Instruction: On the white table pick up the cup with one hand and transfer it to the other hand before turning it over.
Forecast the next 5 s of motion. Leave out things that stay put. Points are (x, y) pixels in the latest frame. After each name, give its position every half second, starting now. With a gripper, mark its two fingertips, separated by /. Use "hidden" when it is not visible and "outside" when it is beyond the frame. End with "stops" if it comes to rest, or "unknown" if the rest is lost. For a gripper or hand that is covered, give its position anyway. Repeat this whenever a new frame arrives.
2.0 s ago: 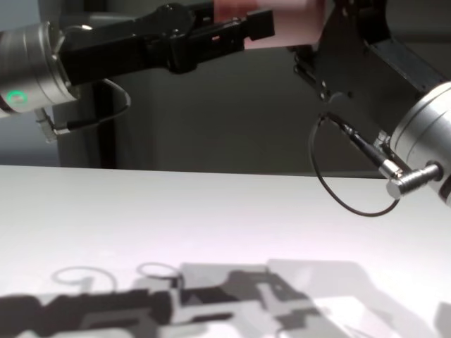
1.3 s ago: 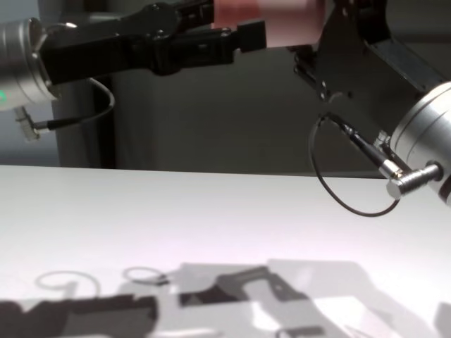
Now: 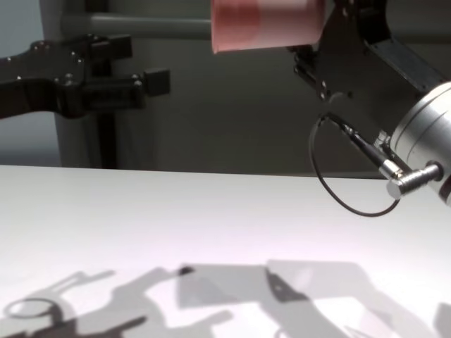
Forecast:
pink cup: (268, 14) (268, 14) (268, 14) (270, 16) (275, 19) (280, 23) (329, 37) (363, 54) (343, 79) (306, 120) (280, 171)
robot's left gripper: (131, 48)/(167, 76) (100, 93)/(143, 120) (79, 137)/(125, 165) (72, 157)/(119, 184) stops
robot's right gripper: outside/(291, 31) outside/(291, 31) outside/(291, 31) outside/(291, 31) outside/(291, 31) outside/(306, 40) outside/(360, 54) (389, 6)/(404, 51) (351, 27)/(384, 54) (299, 84)/(339, 95) (266, 139)/(308, 140)

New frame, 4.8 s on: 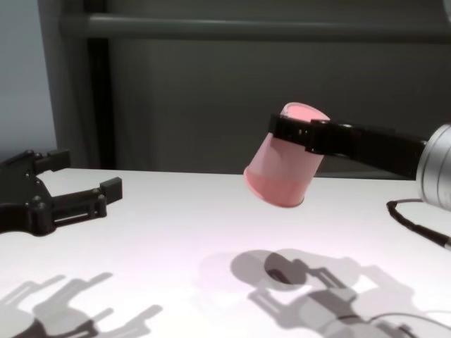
pink cup: (286, 156) (270, 195) (262, 228) (257, 247) (256, 253) (258, 255) stops
robot's right gripper: (276, 120)/(318, 125) (255, 165)/(297, 162) (245, 198)/(287, 192) (238, 215)/(279, 208) (235, 223)/(276, 215) (232, 225)/(277, 216) (228, 226)/(283, 215) (227, 199)/(284, 191) (257, 134)/(314, 135) (325, 127)/(382, 131) (355, 164)/(411, 169)

